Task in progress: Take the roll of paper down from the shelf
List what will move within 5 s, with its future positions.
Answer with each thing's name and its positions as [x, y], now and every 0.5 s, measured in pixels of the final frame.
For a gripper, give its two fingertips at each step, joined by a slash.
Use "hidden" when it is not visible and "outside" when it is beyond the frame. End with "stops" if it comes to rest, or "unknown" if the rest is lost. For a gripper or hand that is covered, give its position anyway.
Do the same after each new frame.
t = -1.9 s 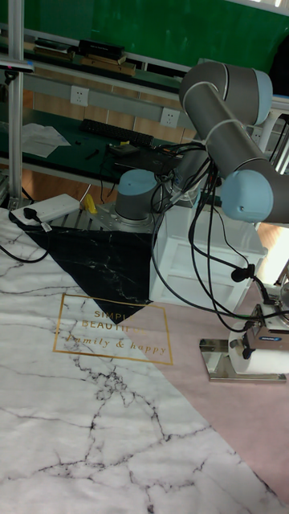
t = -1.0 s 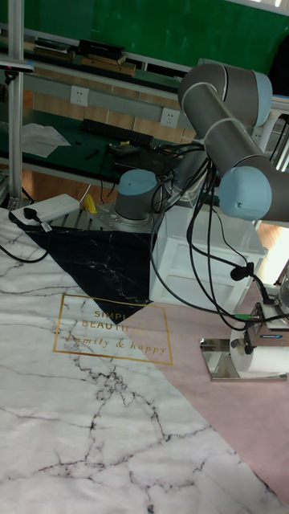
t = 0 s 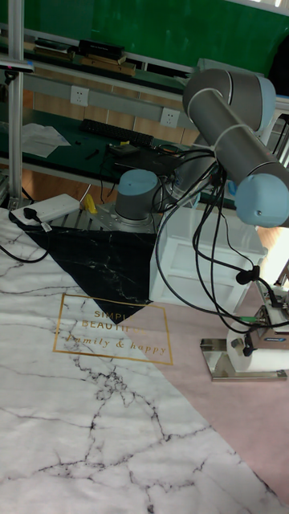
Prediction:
white paper roll: [259, 347] [262, 349] [265, 350] [262, 350] [260, 349] [259, 348] [260, 347] stops
shiny metal paper holder: [245, 357] [247, 357] [249, 357] [249, 357] [249, 357] [249, 357] [249, 357] [249, 357] [250, 357] stops
robot gripper: [247, 354]/[287, 354] [251, 354]/[287, 353] [255, 354]/[287, 353] [251, 353]/[287, 352] [247, 352]/[287, 351] [243, 351]/[287, 350] [244, 349]/[287, 349] [244, 347]/[287, 348] [243, 348]/[287, 349] stops

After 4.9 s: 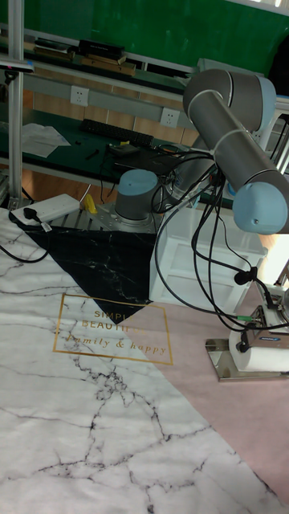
white paper roll: [262, 348] [263, 348] [264, 347] [263, 347] [263, 348] [262, 348] [260, 349] [258, 349] [255, 350] [252, 350] [250, 350]
robot gripper: [242, 350]/[287, 351] [244, 351]/[287, 352] [244, 349]/[287, 351] [244, 349]/[287, 350] [244, 349]/[287, 351] [243, 350]/[287, 351] [242, 350]/[287, 351] [240, 351]/[286, 352] [236, 352]/[283, 352] [232, 352]/[280, 353] [229, 353]/[277, 353]

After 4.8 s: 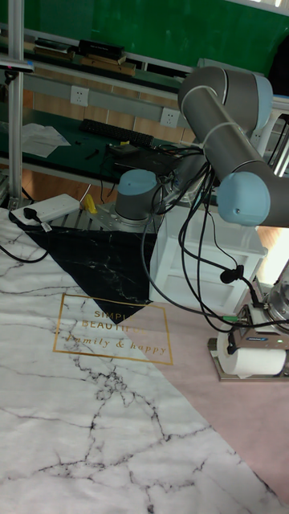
white paper roll: [251, 350] [247, 350] [243, 350] [239, 350] [235, 350] [227, 351] [219, 352] [213, 355] [206, 362] [207, 383] [215, 414]
robot gripper: [230, 353]/[279, 353] [226, 353]/[275, 353] [222, 352]/[271, 353] [219, 352]/[267, 353] [215, 352]/[263, 352] [208, 351]/[255, 352] [202, 350]/[247, 351] [198, 352]/[240, 351] [194, 356]/[232, 353] [201, 378]/[231, 367] [215, 412]/[235, 389]

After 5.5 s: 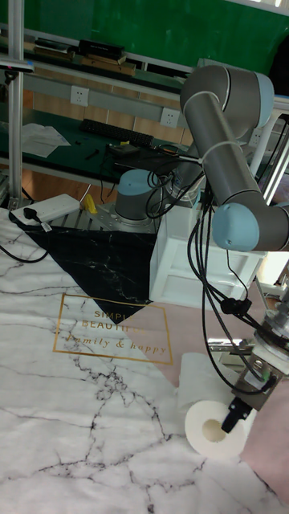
white paper roll: [219, 422] [221, 423] [226, 425] [227, 429] [227, 433] [220, 418] [213, 403] [216, 397] [231, 397] [245, 396] [254, 393]
robot gripper: [226, 430]/[235, 399] [234, 435]/[236, 402] [244, 439]/[237, 405] [249, 445]/[235, 408] [253, 451]/[232, 411] [240, 433]/[229, 398] [228, 415]/[226, 384] [226, 406]/[232, 380] [232, 403]/[250, 382] [239, 399]/[267, 383] [244, 396]/[279, 385]

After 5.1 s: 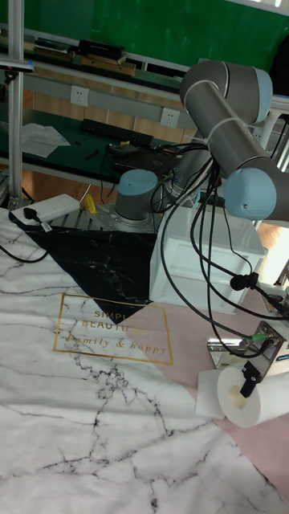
white paper roll: [256, 392] [252, 391] [231, 389] [205, 386] [188, 384] [180, 383] [171, 382] [181, 379] [184, 372] [178, 360] [171, 347]
robot gripper: [245, 395]/[281, 385] [238, 392]/[280, 384] [215, 389]/[260, 383] [187, 385]/[234, 382] [167, 382]/[218, 382] [156, 380]/[210, 381] [144, 379]/[203, 381] [155, 375]/[213, 377] [159, 366]/[216, 369] [154, 350]/[207, 353] [149, 334]/[198, 337]

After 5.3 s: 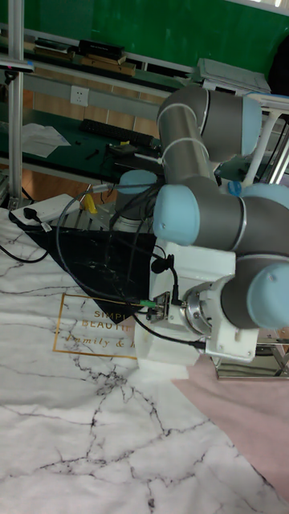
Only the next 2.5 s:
white paper roll: [167, 340] [168, 342] [169, 343] [166, 339] [159, 329] [161, 327]
robot gripper: [145, 324]/[193, 328] [147, 327]/[195, 330] [148, 330]/[196, 332] [146, 325]/[193, 327] [141, 315]/[186, 317] [143, 316]/[188, 317]

